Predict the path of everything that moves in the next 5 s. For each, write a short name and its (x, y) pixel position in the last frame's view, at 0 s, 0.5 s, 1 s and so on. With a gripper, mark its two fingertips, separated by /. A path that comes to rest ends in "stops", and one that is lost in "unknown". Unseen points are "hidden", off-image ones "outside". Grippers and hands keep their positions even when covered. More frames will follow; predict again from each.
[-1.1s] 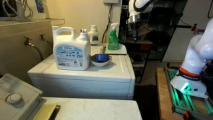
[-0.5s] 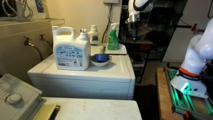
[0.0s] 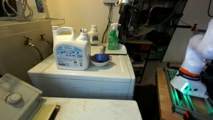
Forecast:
gripper: (119, 32)/(119, 31) (116, 30)/(116, 29) (113, 32)/(117, 31) (109, 35)/(114, 37) (108, 35)/(116, 37) (106, 35)/(116, 37) (106, 32)/(116, 34) (99, 40)/(110, 42) (98, 46)/(109, 47) (99, 49)/(108, 50) (101, 50)/(106, 51)

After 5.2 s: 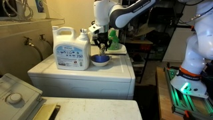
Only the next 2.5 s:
shiny silver object: (102, 51) (106, 38) (113, 38) (114, 41) (115, 44) (115, 47)
gripper: (101, 49)/(106, 50) (105, 34)/(111, 35) (111, 34)/(117, 33) (111, 39)/(116, 39) (111, 40)/(116, 41) (115, 41)/(119, 42)

